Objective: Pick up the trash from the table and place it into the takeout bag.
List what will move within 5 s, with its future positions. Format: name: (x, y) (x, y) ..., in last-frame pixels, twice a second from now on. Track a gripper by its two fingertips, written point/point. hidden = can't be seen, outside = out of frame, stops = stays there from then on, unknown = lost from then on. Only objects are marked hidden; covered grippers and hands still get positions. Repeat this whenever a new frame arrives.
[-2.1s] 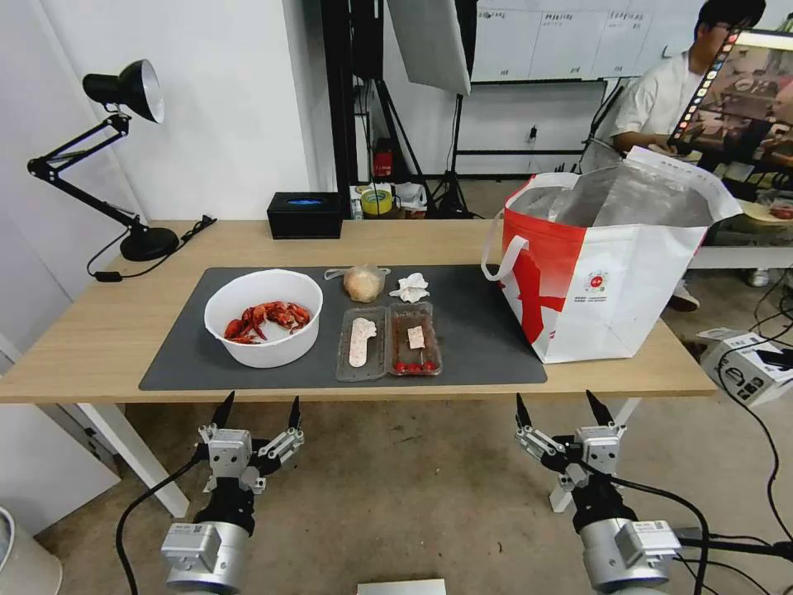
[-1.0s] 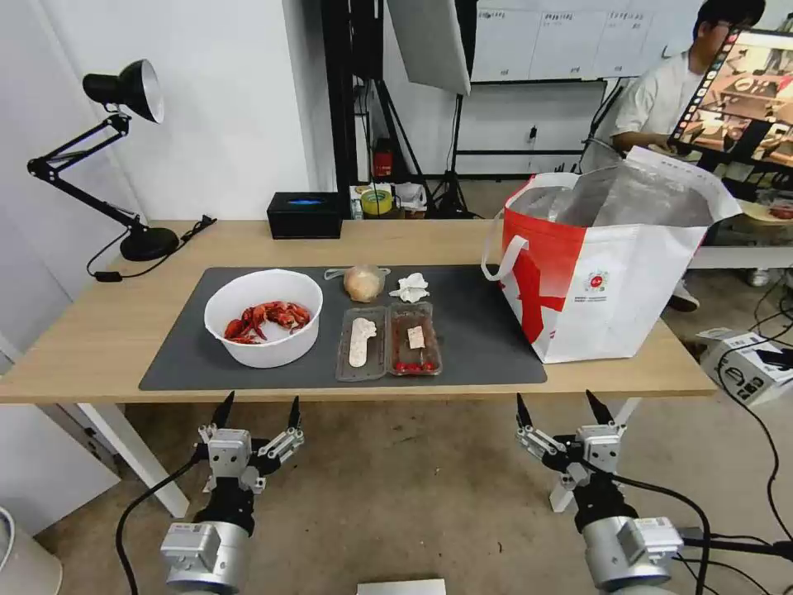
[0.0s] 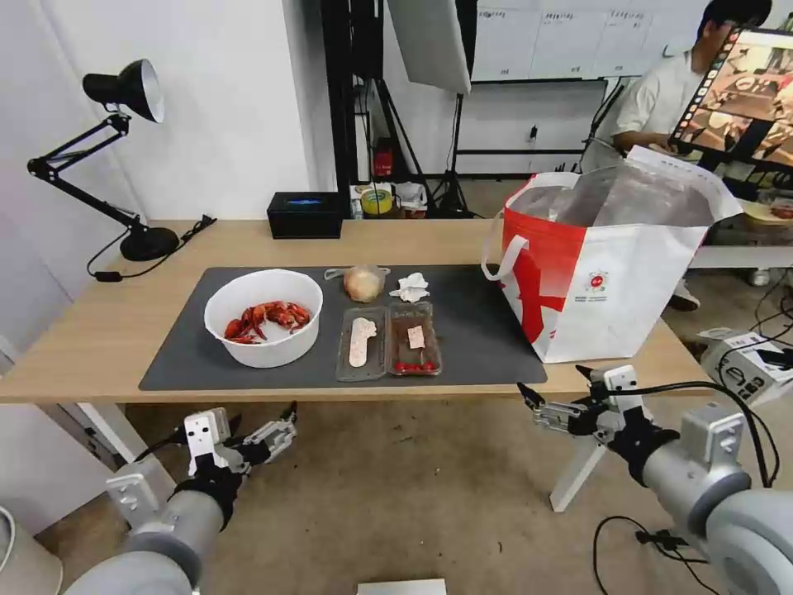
robot's left gripper: (238, 419)/(295, 404) (255, 413)/(306, 392) (270, 402)/(313, 374) (302, 393)/(333, 358) (330, 390)/(357, 352) (345, 389)/(373, 350) (362, 391)/(391, 354) (372, 387)/(401, 350) (377, 383)/(406, 345) (375, 382)/(403, 345) (373, 382)/(400, 343)
robot's right gripper: (578, 369)/(521, 386) (575, 371)/(518, 388) (573, 371)/(517, 386) (575, 371)/(518, 386) (579, 376)/(522, 391) (583, 381)/(525, 395) (584, 383)/(527, 396) (588, 388)/(530, 400) (592, 391)/(533, 402) stops

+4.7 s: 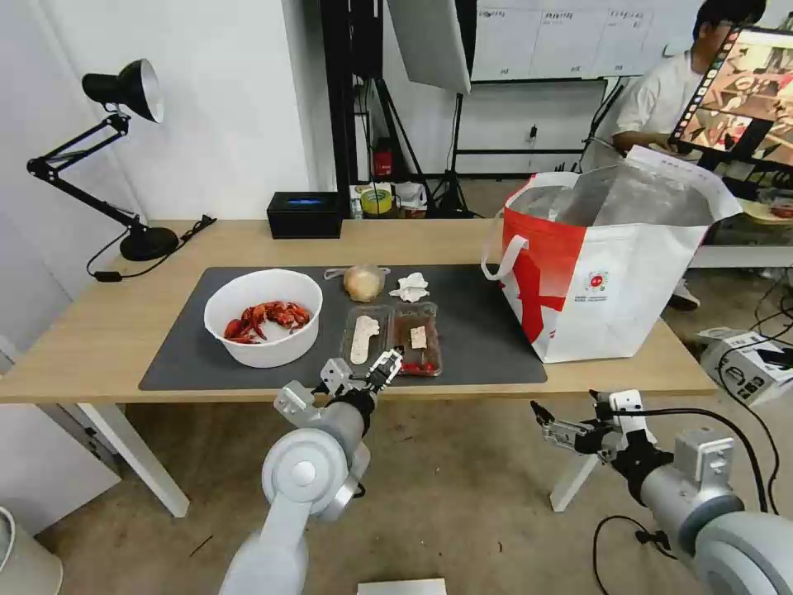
clear plastic clamshell container: (392, 341) (392, 339) (394, 338) (401, 335) (408, 334) (412, 335) (415, 337) stops
robot's left gripper: (375, 385)/(403, 347) (371, 383)/(398, 344) (370, 367)/(394, 327) (366, 350)/(389, 311) (372, 341)/(396, 303) (396, 344)/(425, 309) (388, 331)/(423, 303) (396, 306)/(440, 313) (430, 329)/(446, 342) (421, 339)/(422, 339) (434, 340)/(434, 340)
robot's right gripper: (591, 394)/(533, 405) (590, 395)/(532, 406) (589, 396)/(531, 407) (588, 398)/(530, 408) (591, 399)/(533, 409) (595, 402)/(537, 411) (599, 403)/(541, 411) (600, 400)/(542, 407) (590, 384)/(536, 388) (561, 368)/(518, 358) (543, 346)/(516, 323)

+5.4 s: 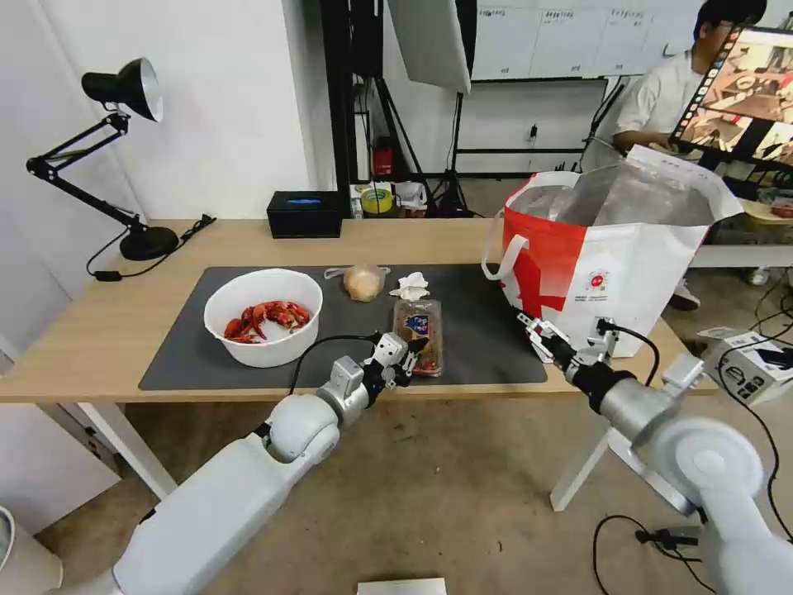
clear plastic clamshell container: (418, 338) (418, 338) (418, 338) (418, 338) (418, 338) (418, 338) (416, 338) (413, 338) (428, 314) (462, 228) (542, 170)
robot's left gripper: (428, 340)/(428, 340) (422, 342)/(422, 342) (420, 341)/(420, 341) (421, 340)/(421, 340) (421, 337)/(421, 337) (422, 339)/(422, 339) (424, 335)/(425, 335) (411, 334)/(411, 334) (372, 339)/(373, 340) (339, 359)/(367, 369) (313, 361)/(363, 378)
robot's right gripper: (533, 337)/(509, 312) (504, 320)/(480, 293) (470, 329)/(442, 303) (449, 332)/(419, 306) (437, 324)/(407, 298) (432, 333)/(401, 307) (429, 334)/(408, 318) (423, 326)/(421, 324) (435, 296)/(435, 296) (469, 199)/(469, 199) (576, 131)/(576, 131)

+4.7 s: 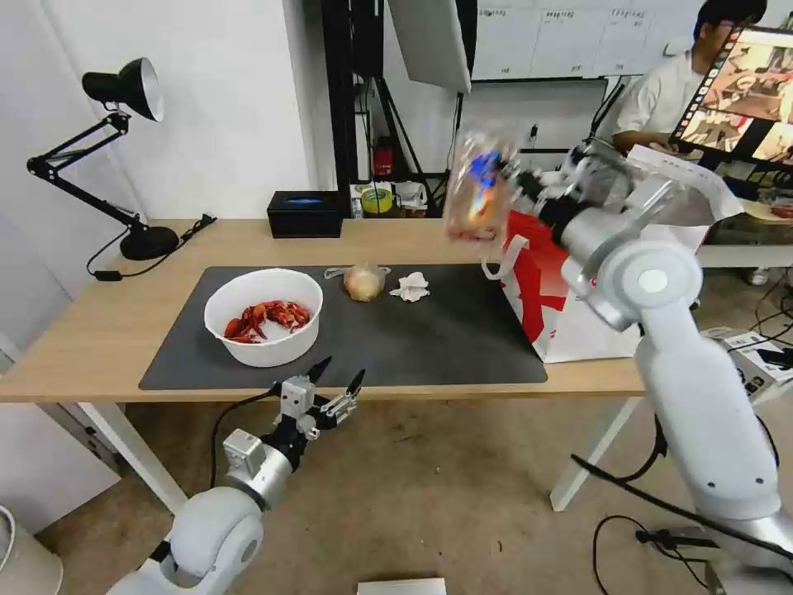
clear plastic clamshell container: (481, 190) (582, 156) (584, 178) hidden hidden hidden hidden hidden hidden hidden hidden
robot's left gripper: (324, 360)/(364, 374) (318, 363)/(368, 380) (328, 364)/(377, 381) (330, 360)/(379, 377) (327, 360)/(377, 377) (316, 361)/(366, 377) (274, 371)/(324, 386) (258, 384)/(309, 396) stops
robot's right gripper: (511, 152)/(511, 152) (607, 136)/(607, 136) (610, 167)/(610, 167) (608, 183)/(596, 169) (582, 175)/(548, 148) (531, 252)/(484, 259) (541, 326)/(493, 338) (549, 371)/(500, 382) (544, 377)/(497, 388) (523, 353)/(476, 365) (476, 299)/(432, 309)

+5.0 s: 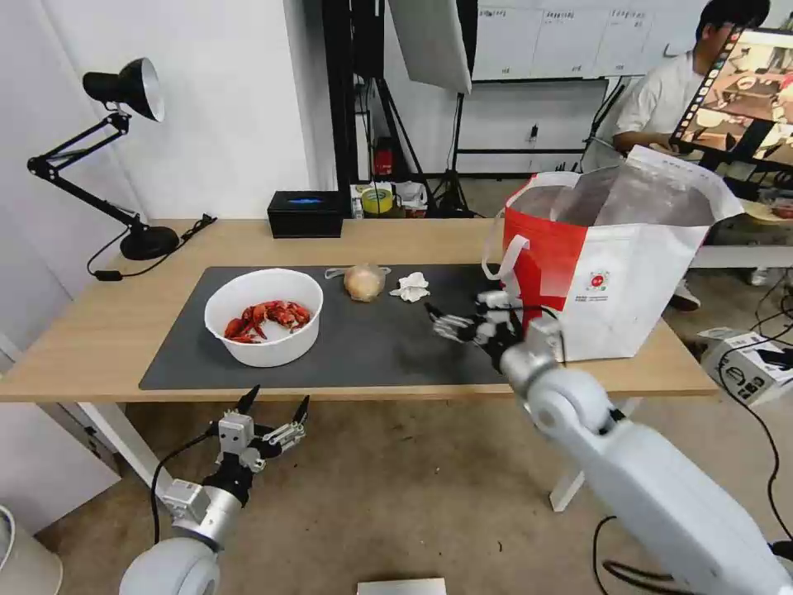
crumpled white tissue: (410, 288) (410, 288) (410, 288) (410, 288) (410, 288) (411, 283) (416, 274) (461, 209) (582, 130) hidden hidden
robot's left gripper: (258, 389)/(309, 399) (257, 386)/(309, 395) (257, 386)/(309, 395) (260, 385)/(312, 394) (263, 384)/(314, 393) (263, 385)/(315, 394) (265, 386)/(317, 396) (271, 387)/(323, 398) (279, 391)/(331, 402) stops
robot's right gripper: (476, 299)/(432, 309) (446, 267)/(405, 271) (440, 270)/(400, 272) (429, 274)/(391, 278) (423, 281)/(387, 287) (416, 288)/(400, 290) (412, 281)/(412, 281) (457, 214)/(457, 214) (574, 141)/(574, 141) (612, 177)/(595, 175) (617, 181)/(569, 178)

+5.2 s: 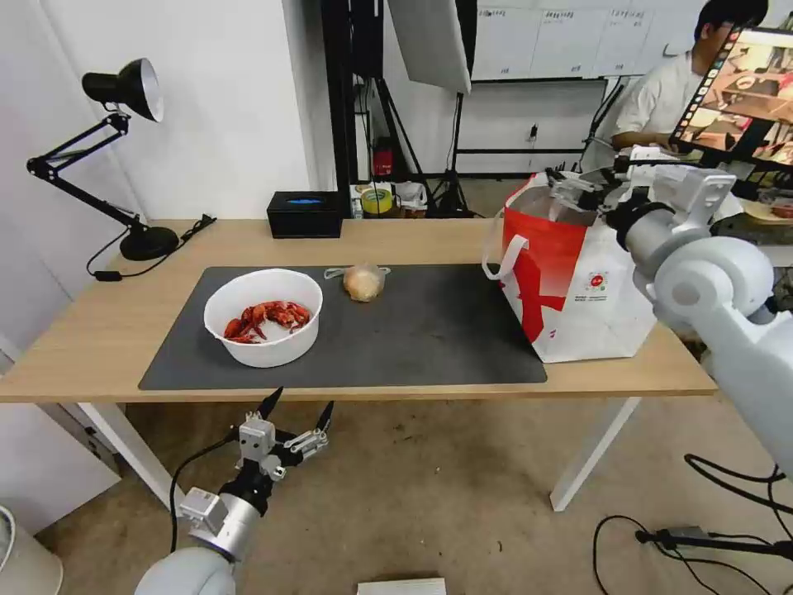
robot's left gripper: (280, 391)/(333, 404) (277, 391)/(330, 403) (274, 397)/(327, 409) (269, 405)/(322, 417) (266, 406)/(319, 418) (263, 410)/(317, 420) (258, 411)/(312, 421) (253, 410)/(307, 420) stops
robot's right gripper: (601, 173)/(547, 172) (539, 244)/(487, 256) (549, 337)/(498, 348) (536, 394)/(487, 404) (521, 389)/(473, 400) (469, 318)/(424, 330) (417, 270)/(374, 279) (373, 258)/(333, 264) (375, 264)/(337, 272) (377, 272)/(340, 281) (375, 280)/(341, 290)

